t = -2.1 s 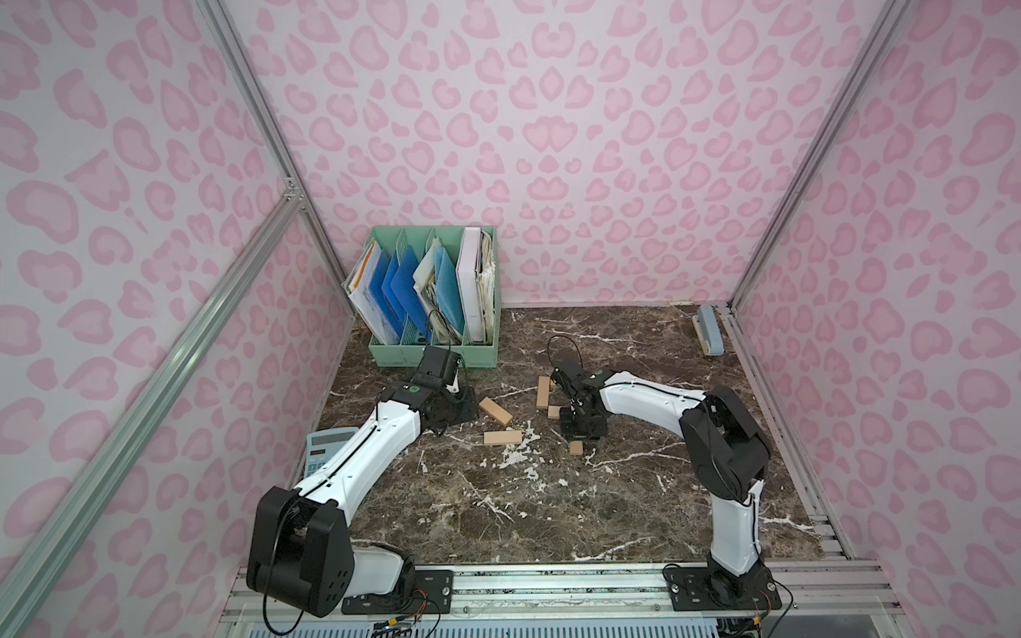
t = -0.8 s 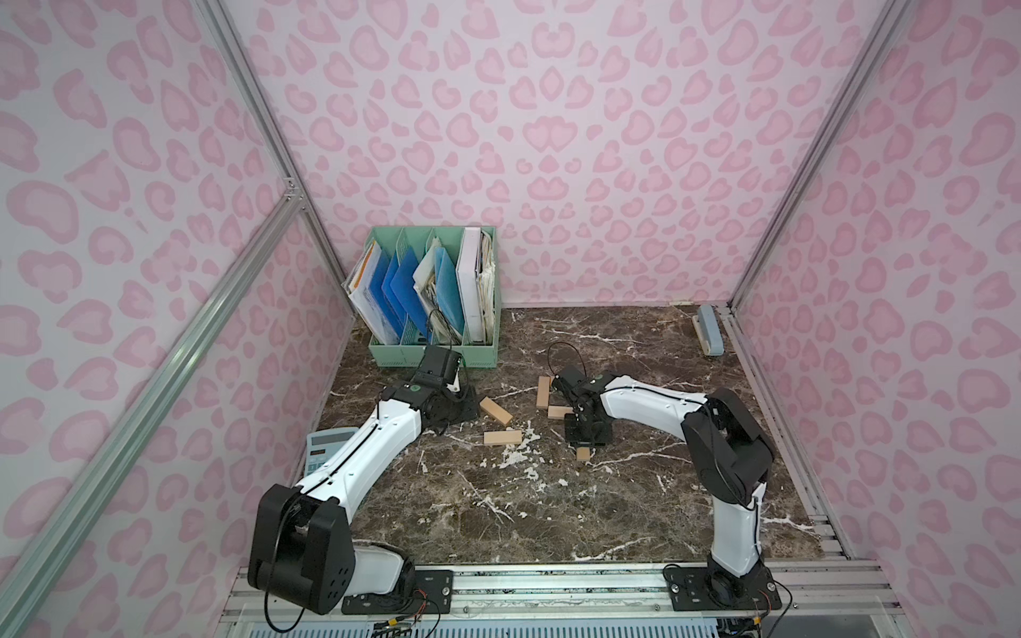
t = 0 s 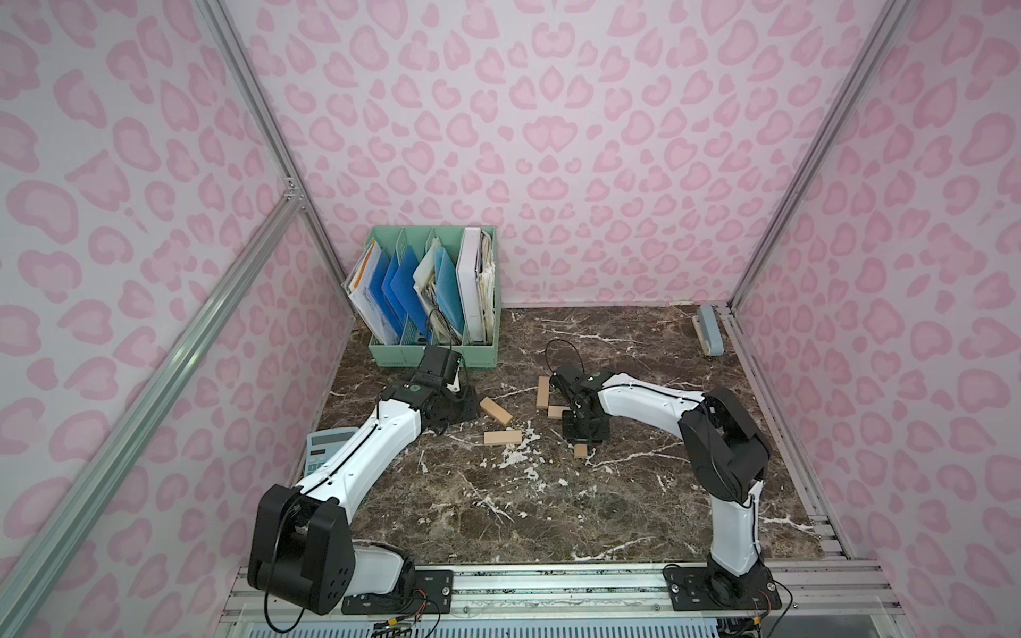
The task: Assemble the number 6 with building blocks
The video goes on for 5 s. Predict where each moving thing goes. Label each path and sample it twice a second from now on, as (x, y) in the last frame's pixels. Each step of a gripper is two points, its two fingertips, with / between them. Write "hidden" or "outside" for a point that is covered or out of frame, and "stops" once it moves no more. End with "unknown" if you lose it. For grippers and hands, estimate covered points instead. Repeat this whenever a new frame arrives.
wooden block: (496, 412) (496, 412) (496, 412) (496, 412) (496, 412) (496, 412) (496, 412) (496, 412) (496, 412) hidden (520, 418)
robot's left gripper: (460, 410)/(479, 405) (460, 410)/(479, 405) (460, 410)/(479, 405) (460, 410)/(479, 405) (460, 410)/(479, 405) (461, 410)/(479, 405) (457, 403)/(476, 398) (426, 395)/(444, 385) (423, 403)/(441, 392) stops
robot's right gripper: (574, 442)/(586, 442) (573, 442)/(586, 442) (573, 441)/(585, 441) (572, 440)/(585, 440) (573, 440)/(585, 440) (569, 439)/(590, 439) (548, 397)/(570, 395) (512, 405)/(529, 390) (498, 412)/(514, 398) (492, 416)/(509, 403) (504, 417)/(510, 413)

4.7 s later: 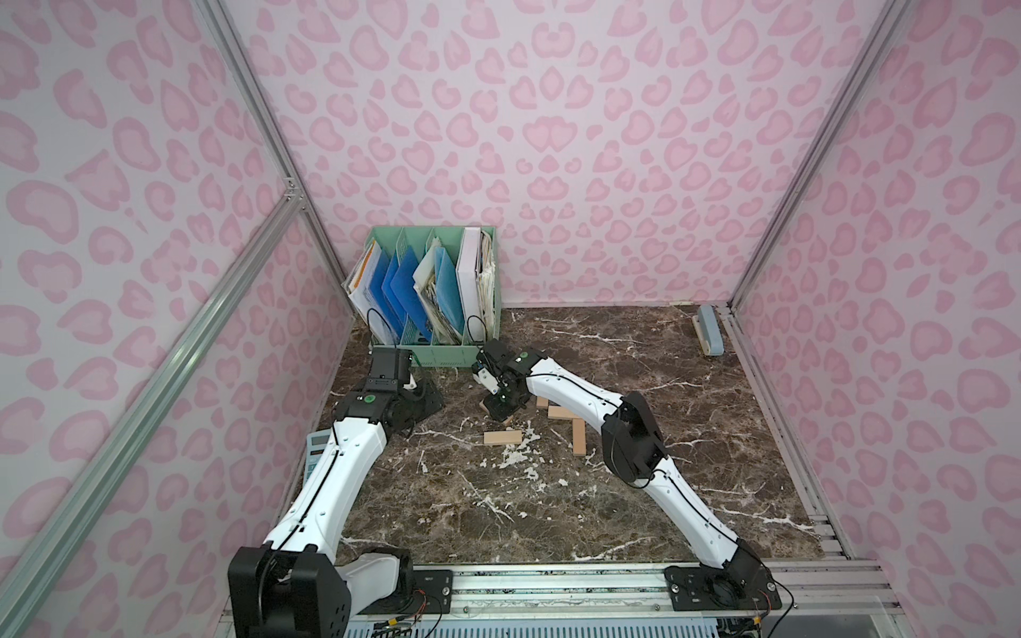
robot's right gripper: (493, 418)/(507, 407) (513, 423)/(521, 417) (526, 431)/(537, 427) (525, 434)/(537, 432) (526, 433)/(538, 434) (527, 434)/(539, 435) stops

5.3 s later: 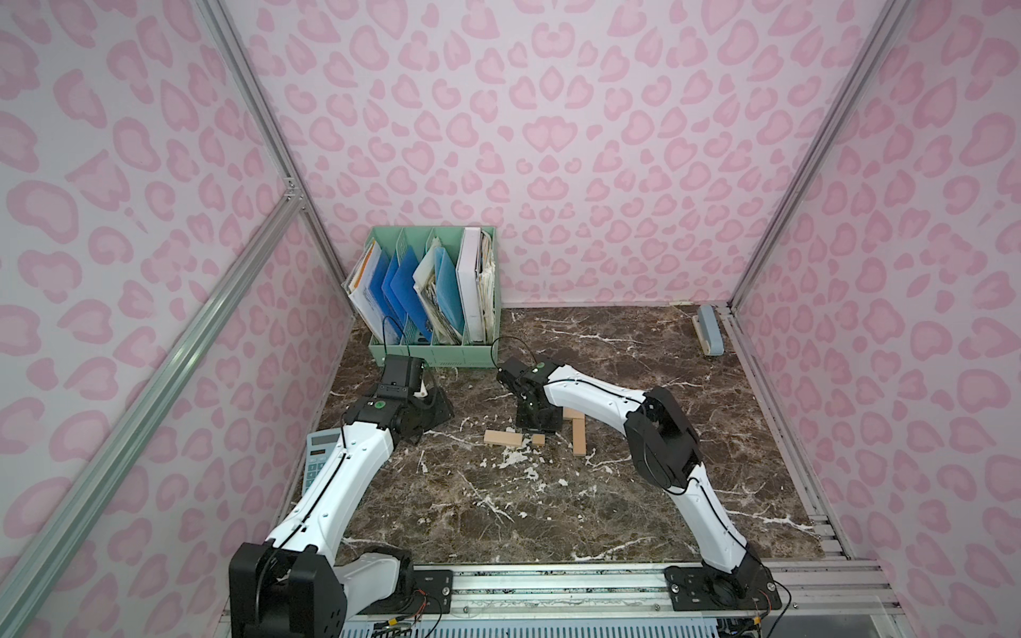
robot's right gripper: (533, 432)/(545, 433) (532, 431)/(544, 432) (535, 433)/(547, 434) (535, 434)/(547, 434) (533, 434)/(551, 435) (516, 404)/(541, 404) (504, 421)/(527, 408) (493, 445)/(509, 427) (501, 448)/(514, 431) (505, 444)/(511, 434) (513, 460)/(517, 447)

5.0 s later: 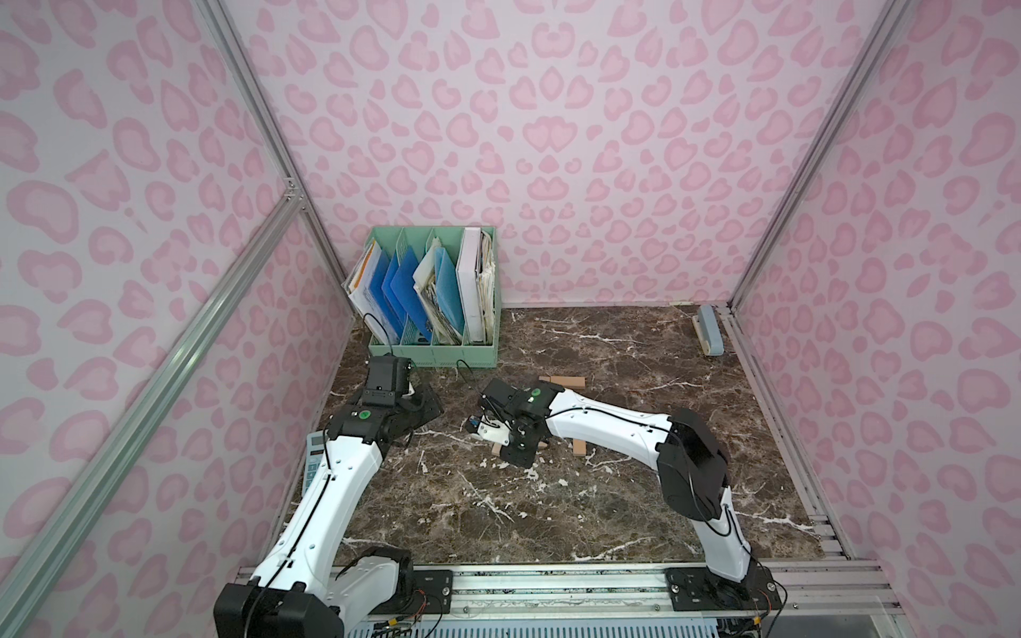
wooden block: (512, 453) (534, 453) (544, 456) (549, 455) stops
robot's left gripper: (421, 408)/(439, 398) (422, 408)/(440, 397) (422, 409)/(439, 398) (422, 411)/(439, 400) (420, 411)/(437, 400) (420, 411)/(437, 400) (419, 411)/(436, 400) (419, 411)/(436, 400) (419, 412)/(436, 400) (414, 397)/(436, 384) (362, 408)/(403, 390)
robot's right gripper: (513, 460)/(517, 447) (537, 461)/(539, 449) (546, 465)/(548, 453) (552, 461)/(554, 449) (554, 461)/(556, 449) (554, 460)/(556, 448) (554, 455)/(555, 443) (555, 455)/(557, 441) (557, 457)/(559, 439) (545, 377)/(566, 342) (661, 400)/(703, 397)

